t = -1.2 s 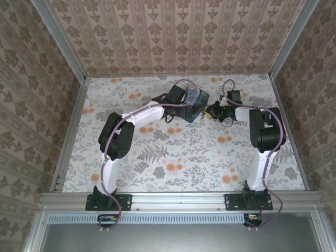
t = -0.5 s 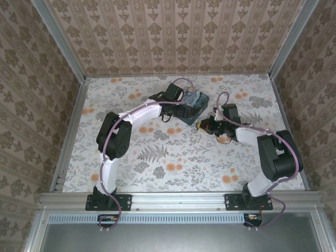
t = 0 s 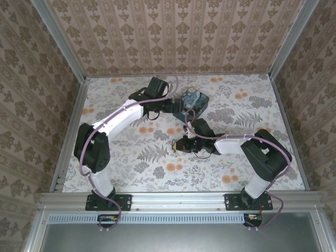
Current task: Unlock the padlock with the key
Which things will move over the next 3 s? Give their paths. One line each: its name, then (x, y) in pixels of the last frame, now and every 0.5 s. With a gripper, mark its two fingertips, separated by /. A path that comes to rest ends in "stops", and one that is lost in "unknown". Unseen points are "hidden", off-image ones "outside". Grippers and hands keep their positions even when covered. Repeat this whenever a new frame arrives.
robot's left gripper: (163, 107)/(180, 107) (151, 109)/(168, 108) (123, 107)/(141, 103) (105, 107)/(125, 105) (92, 117)/(111, 113) (97, 123)/(116, 121) (100, 121)/(118, 120)
robot's right gripper: (175, 147)/(175, 147) (185, 137)/(192, 141) (206, 110)/(219, 116) (223, 98)/(241, 103) (236, 117)/(254, 122) (228, 120)/(246, 121) (226, 115)/(244, 116)

